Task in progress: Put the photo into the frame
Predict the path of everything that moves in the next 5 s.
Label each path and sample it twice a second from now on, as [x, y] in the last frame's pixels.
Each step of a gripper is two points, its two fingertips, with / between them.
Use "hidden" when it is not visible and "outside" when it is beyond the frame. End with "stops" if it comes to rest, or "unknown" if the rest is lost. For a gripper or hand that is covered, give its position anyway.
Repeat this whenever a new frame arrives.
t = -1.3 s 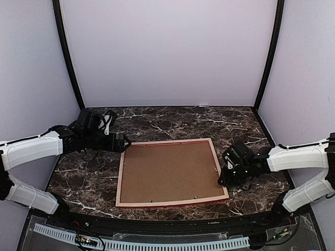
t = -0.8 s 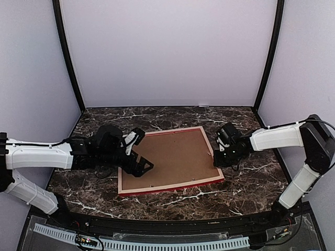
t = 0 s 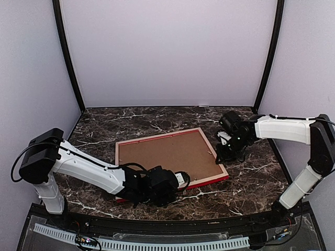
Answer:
red picture frame with photo: [165, 159] [165, 161] [165, 161] [164, 159] [163, 155] [163, 150] [157, 137] [140, 129] [149, 133] [159, 142] [163, 149]
robot's left gripper: [162, 172]/[171, 194] [162, 173]/[170, 195] [165, 177]/[172, 196] [167, 182]/[170, 192] [168, 174]/[169, 180] [171, 155]/[172, 162] [159, 123]/[161, 129] [135, 101]/[139, 103] [136, 100]/[139, 99] [136, 119]/[138, 116] [134, 134]/[137, 129]
robot's right gripper: [217, 162]/[220, 162] [217, 164]/[220, 164] [216, 163]/[219, 163] [214, 162]/[219, 162] [213, 142]/[222, 141] [222, 111]/[231, 112] [226, 98]/[237, 99] [225, 96]/[237, 97] [224, 101]/[235, 102] [221, 109]/[233, 109] [217, 121]/[228, 121]

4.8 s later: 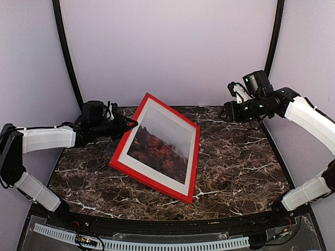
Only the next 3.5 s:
red picture frame with photo: [162, 145] [164, 155] [163, 162] [163, 164] stops
robot's left gripper: [135, 126]/[137, 123] [134, 149]/[139, 139] [132, 162]/[139, 152] [122, 164]/[134, 156] [95, 132]/[113, 128] [70, 113]/[91, 111] [65, 116]/[86, 117] [66, 117]/[87, 119]
robot's right gripper: [219, 116]/[230, 117] [215, 124]/[226, 124] [215, 132]/[226, 132] [215, 134]/[226, 134] [220, 131]/[235, 131] [227, 127]/[247, 126] [240, 120]/[261, 120] [239, 121]/[259, 119]

